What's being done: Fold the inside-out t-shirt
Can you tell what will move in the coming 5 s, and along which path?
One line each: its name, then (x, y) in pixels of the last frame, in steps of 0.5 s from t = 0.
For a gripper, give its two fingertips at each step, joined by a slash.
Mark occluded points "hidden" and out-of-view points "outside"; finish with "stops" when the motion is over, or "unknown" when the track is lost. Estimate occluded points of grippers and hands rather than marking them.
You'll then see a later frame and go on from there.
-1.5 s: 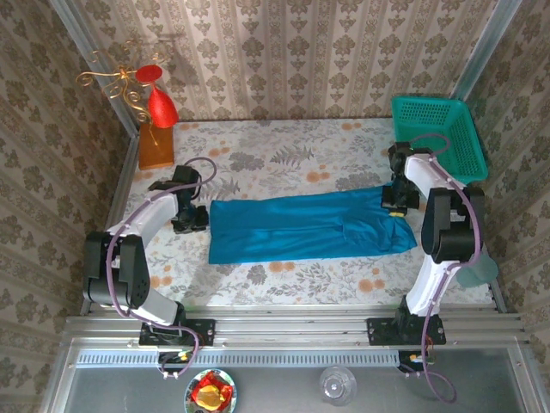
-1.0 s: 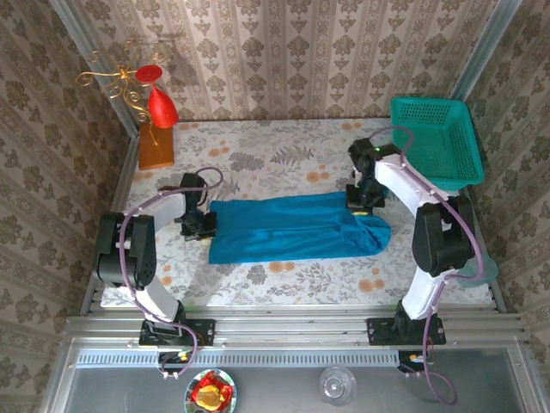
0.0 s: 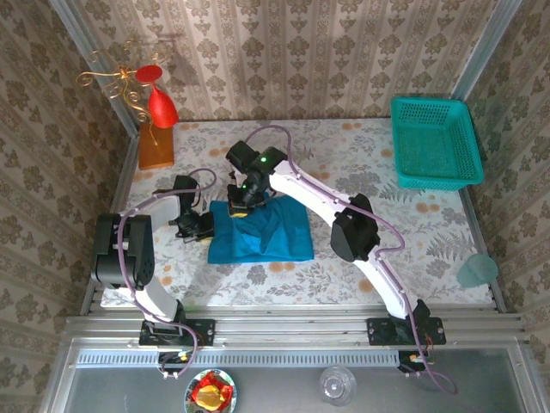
robot's left gripper: (211, 237)/(212, 237) (204, 232)/(207, 231) (214, 234)/(223, 233) (225, 247)/(235, 247) (210, 255)/(210, 255) (200, 243)/(206, 241) (205, 196)/(217, 194) (209, 201)/(215, 199) (208, 197)/(212, 196) (218, 196)/(226, 192) (222, 196)/(222, 196)
robot's right gripper: (235, 215)/(235, 215) (216, 211)/(227, 213) (235, 199)/(246, 202) (272, 205)/(282, 209) (291, 222)/(302, 225) (298, 223)/(309, 226) (296, 205)/(308, 208) (297, 209)/(301, 211) (303, 210)/(304, 210) stops

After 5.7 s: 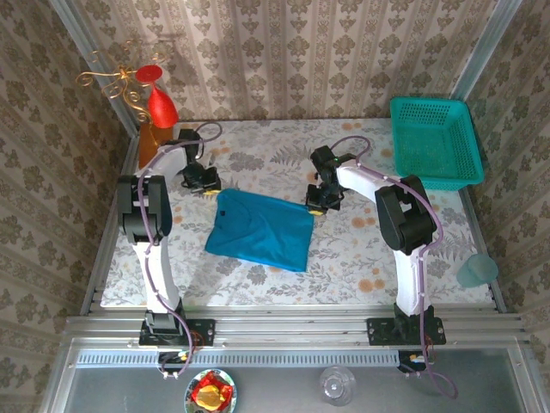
blue t-shirt: (261, 231) (278, 227) (278, 227) (278, 227) (278, 227) (279, 230) (283, 238) (287, 246) stops
robot's left gripper: (215, 192)/(218, 191) (219, 192)/(227, 191) (229, 226)/(239, 228) (224, 238)/(224, 238) (215, 239)/(221, 239) (223, 239)/(233, 238) (236, 246)/(243, 243) (243, 224)/(249, 222) (246, 214)/(253, 212) (244, 214)/(257, 211) (251, 216)/(259, 213)
robot's right gripper: (314, 212)/(314, 212) (332, 208)/(343, 210) (306, 231)/(318, 234) (305, 245)/(317, 249) (306, 245)/(318, 248) (307, 210)/(318, 213) (320, 232)/(331, 235) (315, 279)/(327, 282) (301, 280)/(312, 283) (308, 237)/(319, 241) (307, 230)/(317, 234)

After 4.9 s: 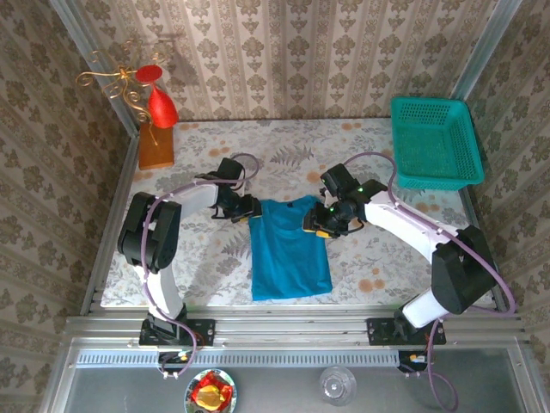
robot's left gripper: (249, 218)/(259, 215) (262, 212)/(262, 212) (263, 212)/(263, 212) (258, 210)/(263, 209) (251, 203)/(259, 201) (258, 210)/(268, 209) (262, 210)/(264, 210) (267, 210)/(268, 210) stops
robot's right gripper: (306, 230)/(317, 233) (307, 230)/(318, 234) (308, 231)/(318, 235) (311, 236)/(321, 239) (311, 236)/(321, 239) (311, 236)/(321, 239) (314, 236)/(324, 239) (336, 217)/(347, 221) (323, 212)/(331, 214) (316, 206)/(317, 206) (322, 212)/(329, 214)

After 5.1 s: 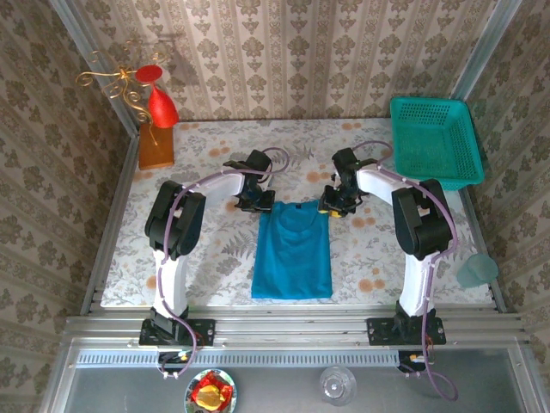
blue t-shirt: (293, 251) (293, 252) (293, 253) (292, 240) (288, 173) (289, 169) (293, 227) (292, 230) stops
robot's left gripper: (267, 211)/(268, 212) (266, 212)/(268, 212) (266, 213)/(267, 213) (264, 212)/(265, 212) (253, 143)/(254, 143) (251, 164)/(252, 164) (254, 213)/(255, 213) (262, 202)/(263, 203) (266, 210)/(267, 210) (256, 205)/(262, 206) (267, 214)/(271, 214)
robot's right gripper: (323, 211)/(331, 214) (318, 210)/(329, 213) (318, 210)/(326, 211) (321, 208)/(322, 208) (320, 135)/(321, 135) (325, 156)/(326, 156) (323, 217)/(324, 217) (330, 218)/(331, 218) (330, 224)/(331, 224) (328, 220)/(337, 222) (311, 224)/(316, 226)

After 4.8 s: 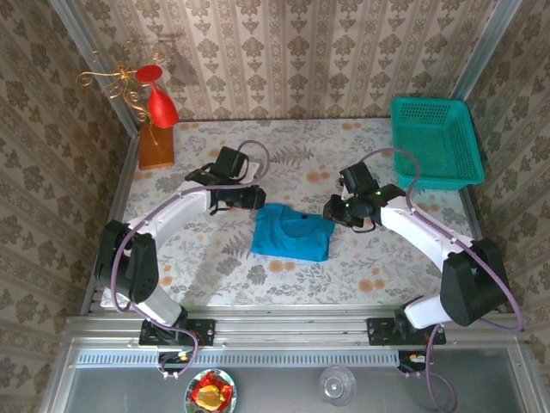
blue t-shirt: (292, 233) (291, 233) (291, 234) (291, 235) (291, 235) (291, 235) (291, 234) (291, 235) (291, 235) (292, 234) (265, 224)
robot's left gripper: (257, 200)/(263, 201) (257, 227)/(259, 227) (257, 220)/(260, 220) (265, 248)/(265, 248) (268, 224)/(269, 224) (274, 213)/(274, 213) (265, 201)/(270, 201) (250, 228)/(262, 227) (255, 233)/(267, 232) (263, 233)/(267, 233) (241, 224)/(242, 224)
robot's right gripper: (326, 216)/(332, 218) (313, 241)/(320, 243) (308, 229)/(317, 232) (307, 251)/(318, 254) (304, 240)/(314, 243) (297, 252)/(305, 255) (299, 243)/(308, 246) (300, 243)/(309, 247) (301, 249)/(310, 252) (301, 249)/(310, 252) (310, 240)/(321, 244)

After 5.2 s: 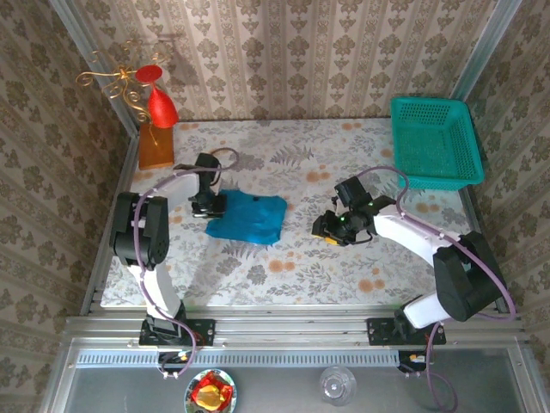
blue t-shirt: (247, 217) (200, 206) (169, 193) (166, 190) stops
robot's left gripper: (217, 217)/(218, 216) (172, 206)/(172, 206) (140, 188)/(141, 188) (132, 193)/(139, 193) (114, 177)/(128, 175) (132, 186)/(133, 186) (124, 193)/(129, 191) (125, 193)/(149, 176) (154, 204)/(184, 197) (160, 196)/(190, 194) (167, 197)/(196, 197)
robot's right gripper: (315, 235)/(326, 239) (318, 235)/(329, 240) (323, 240)/(333, 244) (324, 241)/(334, 246) (326, 233)/(337, 237) (327, 232)/(338, 237) (332, 228)/(344, 232) (357, 203)/(387, 212) (390, 206)/(421, 215) (387, 196)/(418, 202) (378, 187)/(408, 191)

